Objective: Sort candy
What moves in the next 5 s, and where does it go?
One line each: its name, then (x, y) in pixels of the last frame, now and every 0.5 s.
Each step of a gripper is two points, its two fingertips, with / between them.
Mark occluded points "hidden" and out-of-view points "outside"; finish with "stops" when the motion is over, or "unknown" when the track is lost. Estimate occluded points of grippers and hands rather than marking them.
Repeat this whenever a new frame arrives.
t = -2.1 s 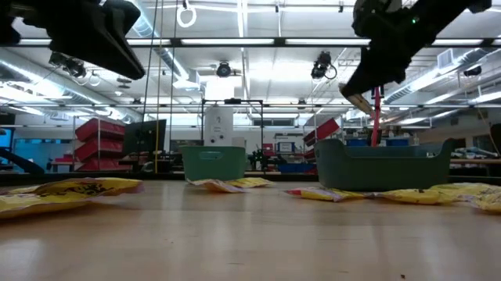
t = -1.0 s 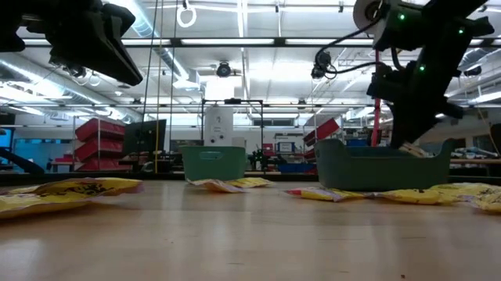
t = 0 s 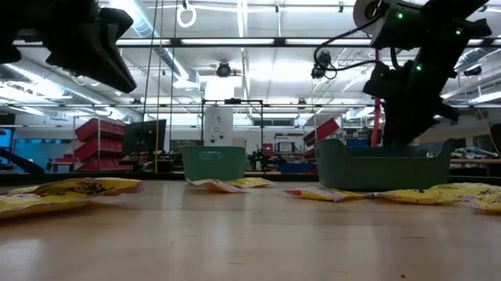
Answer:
tan candy bar: hidden hidden hidden hidden hidden hidden hidden hidden hidden (225, 8) (265, 9)
robot's left gripper: (134, 88)/(131, 90) outside outside outside outside outside outside outside outside (179, 23)/(177, 24) (270, 13)/(270, 14)
robot's right gripper: (386, 147)/(397, 149) (319, 71)/(324, 79) (319, 48)/(322, 59) (319, 47)/(323, 58) (319, 47)/(323, 58) (320, 45)/(324, 56) (321, 44)/(324, 55) (321, 44)/(324, 55) (321, 45)/(324, 55) outside/(316, 0) outside

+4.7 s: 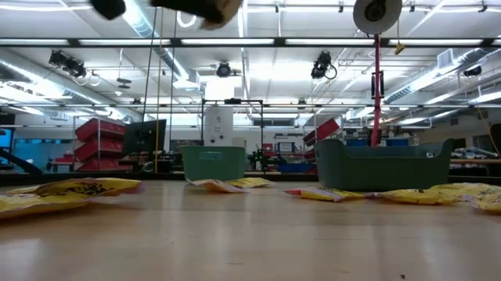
tan candy bar: (225, 8) (282, 15) (301, 45) (303, 37) (305, 29) (306, 22) (306, 22) (319, 33) (364, 87) (402, 134) hidden
robot's left gripper: (221, 19)/(219, 20) (280, 18)/(280, 19) (297, 54)/(298, 54) (307, 48)/(308, 48) (307, 34)/(308, 34) (305, 30)/(305, 29) (305, 30)/(306, 30) (299, 56)/(307, 54) (283, 92)/(289, 93) (241, 119)/(240, 121) (166, 154)/(149, 156)
robot's right gripper: outside outside (329, 7)/(333, 11) (323, 13)/(327, 20) (311, 7)/(316, 15) (303, 1)/(308, 7) (305, 6)/(306, 6) (312, 8)/(312, 8) (367, 83)/(367, 83) (393, 127)/(394, 127) (372, 119)/(379, 121)

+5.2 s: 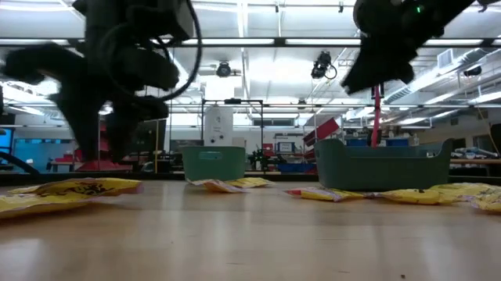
yellow candy packet: (89, 187) (89, 187) (89, 187) (89, 187) (89, 187) (89, 187) (89, 187) (89, 187) (93, 188) (103, 190) (103, 189)
robot's left gripper: (116, 161)/(91, 159) outside outside outside outside outside outside outside outside outside outside
robot's right gripper: (343, 89)/(349, 94) (334, 61)/(338, 68) (297, 32)/(301, 43) outside/(207, 7) outside/(78, 18) outside outside outside outside outside/(31, 215) outside/(27, 191)

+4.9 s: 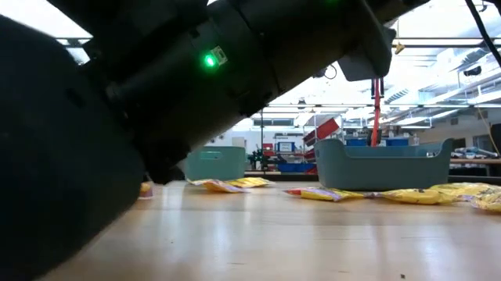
tan candy bar: hidden hidden (108, 86) (204, 105) (300, 125) hidden hidden hidden hidden hidden hidden
robot's left gripper: outside outside outside outside outside outside (150, 17)/(143, 18) (197, 81)/(191, 87) (197, 73)/(185, 71) (197, 98)/(188, 100) (196, 120)/(187, 124)
robot's right gripper: outside/(30, 196) (5, 147)/(8, 146) (147, 67)/(147, 67) (330, 43)/(330, 43) (390, 114)/(390, 114) (362, 132)/(366, 132) (324, 75)/(326, 77) (330, 63)/(330, 67) (395, 64)/(396, 71) (354, 65)/(354, 65) (437, 92)/(437, 92)

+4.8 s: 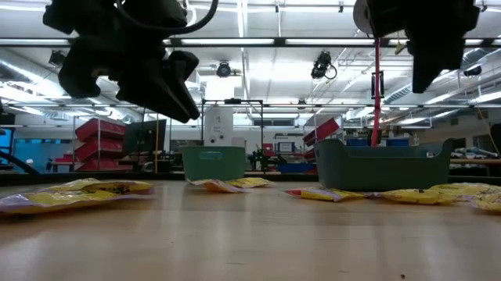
yellow candy packet: (465, 190) (463, 190) (461, 190) (459, 190) (446, 190) stops
robot's left gripper: (196, 116)/(187, 119) (198, 119)/(189, 124) (205, 122)/(198, 127) (206, 121)/(199, 126) (213, 112)/(207, 117) (231, 88)/(227, 93) (214, 112)/(209, 117) (206, 122)/(200, 127) (183, 142)/(176, 147) (165, 153)/(158, 157) (184, 141)/(176, 143)
robot's right gripper: (416, 89)/(416, 89) outside (499, 163)/(499, 163) (488, 187)/(488, 187) (426, 163)/(426, 163) (292, 38)/(292, 38) (289, 41)/(289, 41) (298, 62)/(298, 62) (313, 67)/(313, 67) (288, 47)/(288, 47) (318, 89)/(318, 89)

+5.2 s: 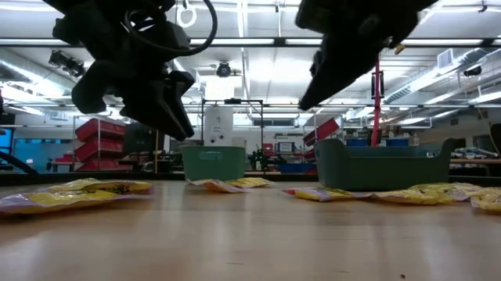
yellow candy packet: (217, 186) (217, 186) (217, 186) (217, 186) (217, 186) (220, 184) (230, 162) (271, 96) (314, 45) hidden hidden
robot's left gripper: (191, 135)/(183, 138) (199, 128)/(192, 132) (193, 147)/(188, 152) (194, 149)/(193, 154) (191, 153)/(190, 156) (191, 153)/(190, 156) (193, 149)/(191, 151) (198, 138)/(196, 140) stops
robot's right gripper: (304, 106)/(304, 106) (266, 101)/(265, 102) (235, 139)/(237, 136) (221, 170)/(225, 164) (210, 186)/(216, 179) (222, 204)/(223, 203) (227, 167)/(227, 167) (265, 63)/(265, 63) outside outside outside

